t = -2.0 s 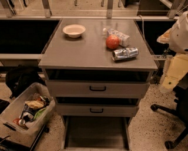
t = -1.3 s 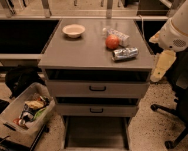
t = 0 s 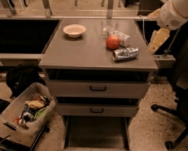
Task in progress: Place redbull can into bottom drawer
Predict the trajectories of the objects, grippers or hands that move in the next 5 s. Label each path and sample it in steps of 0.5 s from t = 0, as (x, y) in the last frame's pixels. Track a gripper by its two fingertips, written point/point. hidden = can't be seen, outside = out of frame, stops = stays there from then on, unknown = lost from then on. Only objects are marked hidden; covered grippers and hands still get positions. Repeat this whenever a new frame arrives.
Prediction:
robot gripper with yellow fingers: (149, 53)/(147, 17) (137, 55)/(134, 26) (133, 52)/(131, 24) (131, 50)/(130, 21) (130, 53)/(128, 24) (129, 60)/(126, 35) (126, 68)/(121, 44) (125, 67)/(121, 45) (122, 65)/(120, 50) (121, 63)/(121, 50) (122, 62)/(121, 50)

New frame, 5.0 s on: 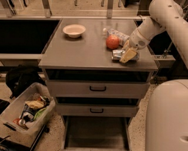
silver Red Bull can: (126, 55) (134, 54) (142, 53) (145, 73) (145, 82) (142, 97) (139, 117) (135, 124) (135, 127) (136, 126) (140, 124)
robot gripper with yellow fingers: (122, 62)/(121, 50) (128, 62)/(129, 48) (134, 62)/(136, 45) (137, 82)/(139, 64) (137, 90)/(139, 73) (135, 106)/(136, 89) (133, 125)/(134, 109) (131, 131)/(132, 117) (130, 133)/(132, 119) (131, 132)/(134, 119) (136, 129)/(140, 117)

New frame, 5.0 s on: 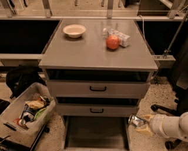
silver Red Bull can: (140, 124) (136, 125) (131, 126) (127, 129) (122, 136) (117, 141) (115, 143) (111, 141) (110, 141) (106, 142) (104, 143)
robot gripper with yellow fingers: (136, 129)/(140, 117) (131, 130)/(135, 119) (127, 131)/(130, 120) (123, 133)/(125, 124) (117, 139)/(120, 130) (113, 144)/(116, 135) (110, 146)/(113, 138) (107, 145)/(110, 136) (106, 144)/(108, 136) (103, 146)/(106, 137) (100, 147)/(103, 138)

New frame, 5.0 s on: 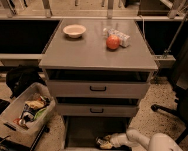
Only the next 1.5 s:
robot gripper with yellow fingers: (100, 147)/(103, 138) (100, 147)/(103, 138) (101, 147)/(104, 136) (101, 149)/(106, 133)

